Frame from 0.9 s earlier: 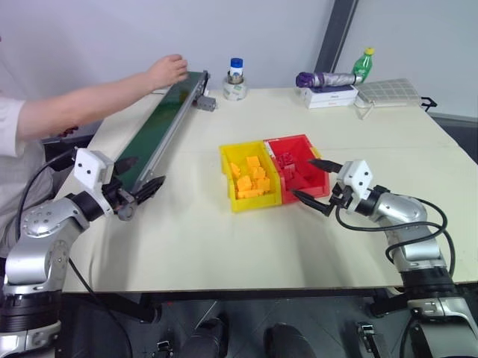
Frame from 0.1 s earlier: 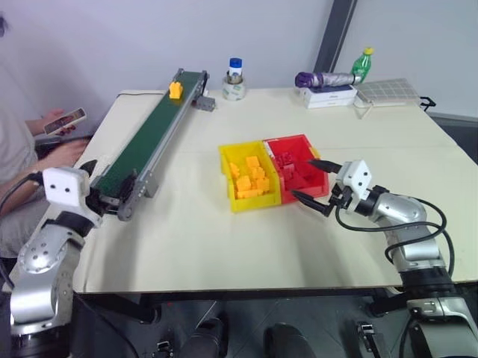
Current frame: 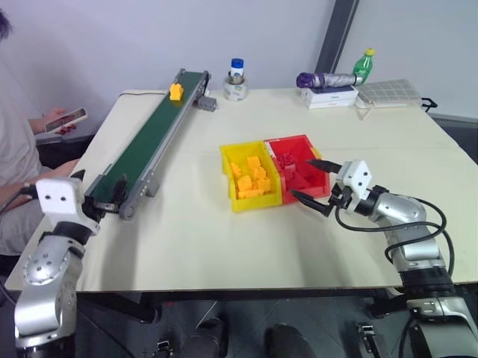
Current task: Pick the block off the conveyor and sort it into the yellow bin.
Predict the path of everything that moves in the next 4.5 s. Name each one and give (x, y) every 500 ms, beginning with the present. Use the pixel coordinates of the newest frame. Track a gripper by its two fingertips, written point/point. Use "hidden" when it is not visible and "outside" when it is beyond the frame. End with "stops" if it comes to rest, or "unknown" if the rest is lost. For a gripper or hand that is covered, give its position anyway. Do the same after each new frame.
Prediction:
yellow toy block: (176, 92) (170, 100) (164, 109) (157, 119) (150, 128) (144, 135) (138, 142) (169, 138) (209, 154) (243, 166)
left gripper: (85, 169)/(125, 175) (86, 173)/(126, 177) (87, 176)/(127, 178) (88, 145)/(128, 146) (97, 123)/(133, 123) (113, 132)/(140, 132) (128, 141)/(147, 142) (153, 130)/(172, 135) (180, 133)/(202, 143) (189, 141)/(212, 159)

